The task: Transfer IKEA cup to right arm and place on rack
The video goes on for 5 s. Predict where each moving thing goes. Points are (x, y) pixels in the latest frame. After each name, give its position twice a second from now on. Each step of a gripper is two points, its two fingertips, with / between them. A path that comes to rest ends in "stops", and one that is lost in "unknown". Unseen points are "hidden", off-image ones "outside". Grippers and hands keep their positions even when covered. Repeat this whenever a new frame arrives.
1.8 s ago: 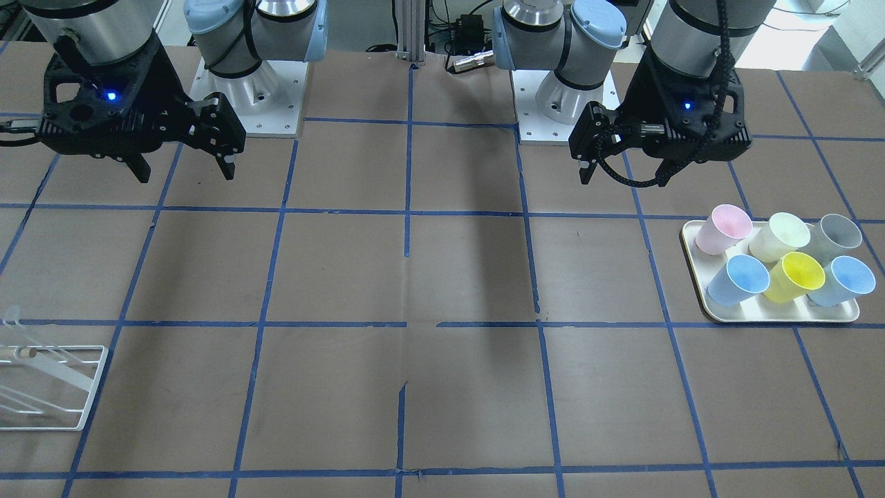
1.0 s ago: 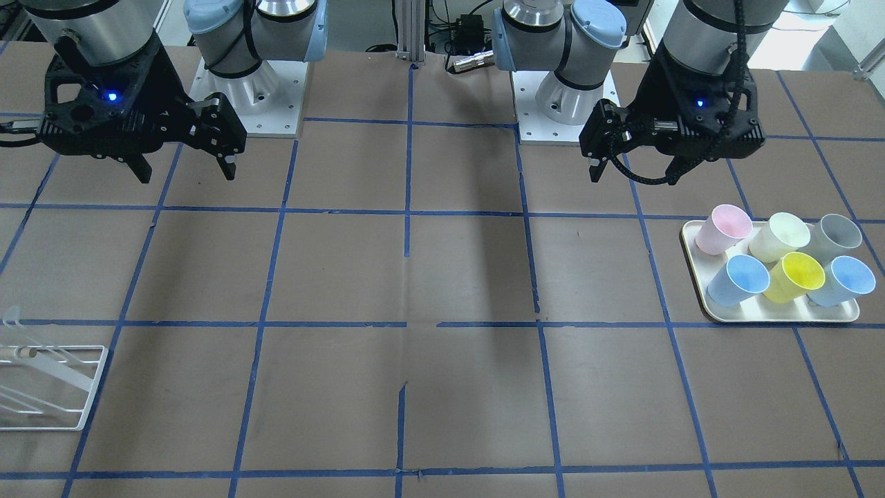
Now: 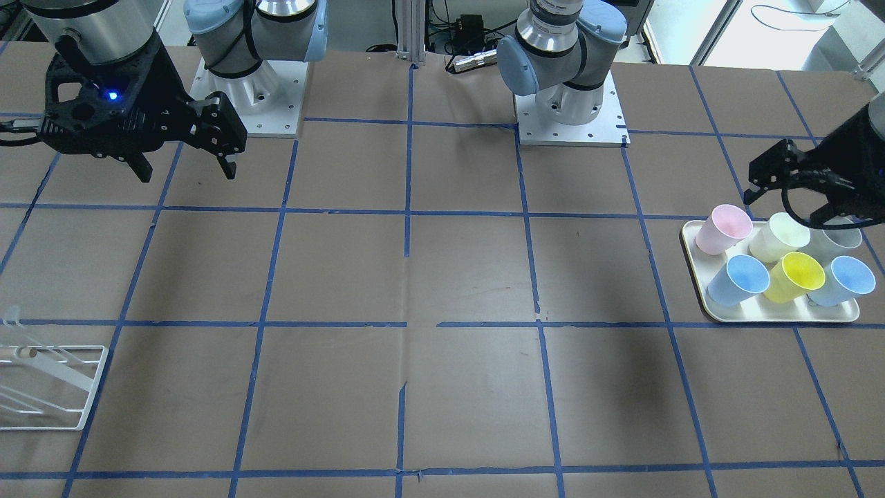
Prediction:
light blue cup: (737, 281) (737, 281) (737, 281) (737, 281) (737, 281) (737, 280) (739, 278) (740, 276) (693, 270) (596, 258) (501, 233)
robot's left gripper: (808, 220)/(747, 200) (833, 275)/(777, 251) (827, 300)/(777, 274) (808, 313)/(761, 286) (791, 312)/(747, 284) (784, 312)/(742, 285) (767, 307)/(747, 294) (760, 294)/(759, 293) (747, 283)/(745, 282) (631, 279)/(630, 278) (515, 251)/(515, 250)
robot's right gripper: (229, 175)/(152, 177) (228, 174)/(151, 177) (229, 175)/(152, 178) (229, 175)/(152, 177) (229, 175)/(152, 178) (228, 175)/(152, 178) (224, 174)/(147, 177) (223, 173)/(146, 175) (227, 175)/(151, 177) (228, 176)/(153, 180) (200, 171)/(139, 175)

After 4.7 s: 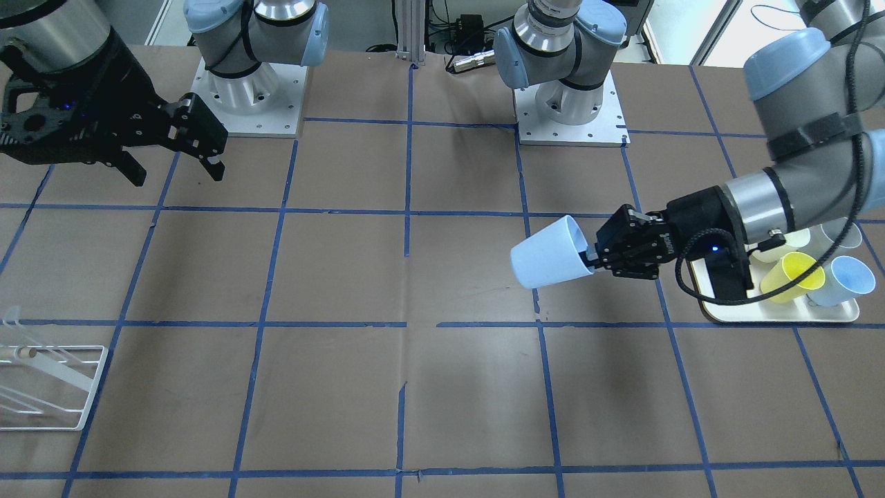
light blue cup: (552, 253) (458, 216) (364, 179) (305, 159) (280, 156) (256, 152) (255, 150) (254, 147) (254, 145) stops
robot's left gripper: (574, 269)/(573, 267) (455, 231)/(455, 230) (349, 185)/(350, 184) (301, 176)/(301, 175) (275, 173)/(275, 172) (267, 170)/(267, 169) (266, 169)/(266, 168) (265, 166)/(265, 165) (265, 165)/(265, 163) (264, 161)/(265, 160) (264, 157)/(264, 155)
robot's right gripper: (218, 176)/(146, 180) (182, 163)/(134, 167) (124, 143)/(114, 145) (102, 133)/(127, 124) (171, 137)/(187, 109) (202, 164)/(212, 126) (206, 168)/(213, 128) (212, 164)/(216, 123) (228, 161)/(228, 121) (244, 162)/(242, 124) (249, 160)/(247, 129)

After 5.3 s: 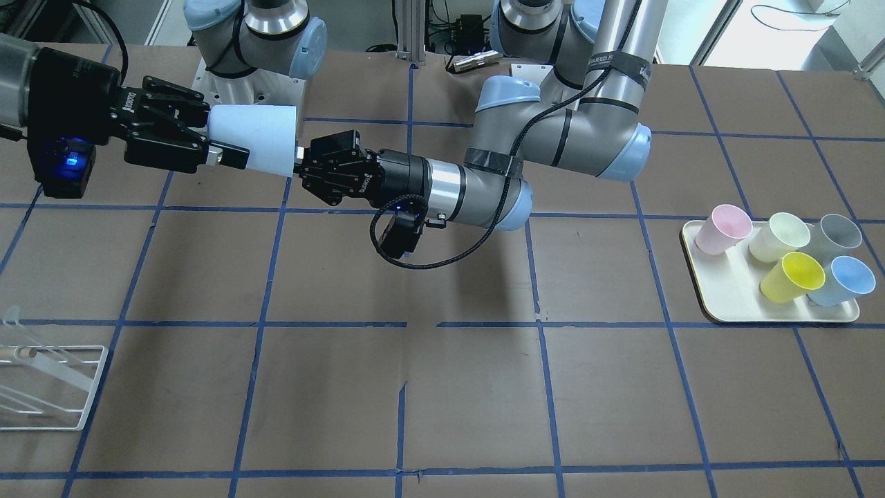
light blue cup: (253, 138) (239, 143) (224, 148) (210, 153) (172, 167) (133, 181) (86, 217) (39, 253) (14, 276) (12, 287) (10, 298)
robot's left gripper: (263, 155)/(264, 154) (263, 162)/(266, 142) (272, 166)/(275, 143) (310, 186)/(310, 164) (399, 222)/(392, 200) (507, 252)/(479, 230) (624, 245)/(567, 230) (662, 215)/(592, 203) (662, 200)/(591, 190) (662, 193)/(592, 188) (661, 189)/(592, 187)
robot's right gripper: (248, 159)/(246, 130) (245, 159)/(244, 131) (237, 160)/(237, 133) (201, 171)/(203, 146) (165, 183)/(153, 162) (136, 190)/(104, 176) (103, 209)/(55, 203) (43, 253)/outside (1, 280)/outside (0, 293)/outside (3, 301)/outside

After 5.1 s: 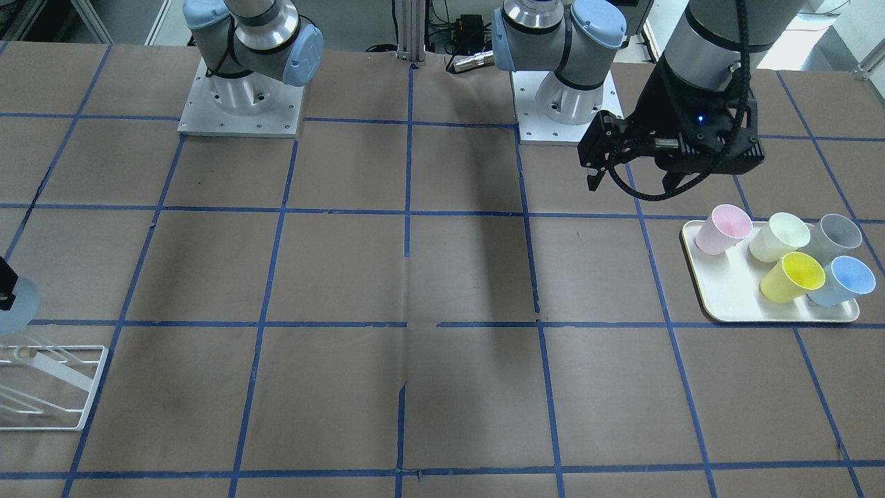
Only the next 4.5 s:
light blue cup: (10, 302) (13, 311) (17, 320) (26, 323) (33, 326) stops
robot's right gripper: (4, 303)/outside (8, 311)/outside (14, 321)/outside (15, 320)/outside (8, 273)/outside (29, 183)/outside (100, 150)/(19, 156) (233, 146)/(157, 153) (251, 144)/(175, 150) (243, 146)/(164, 150)

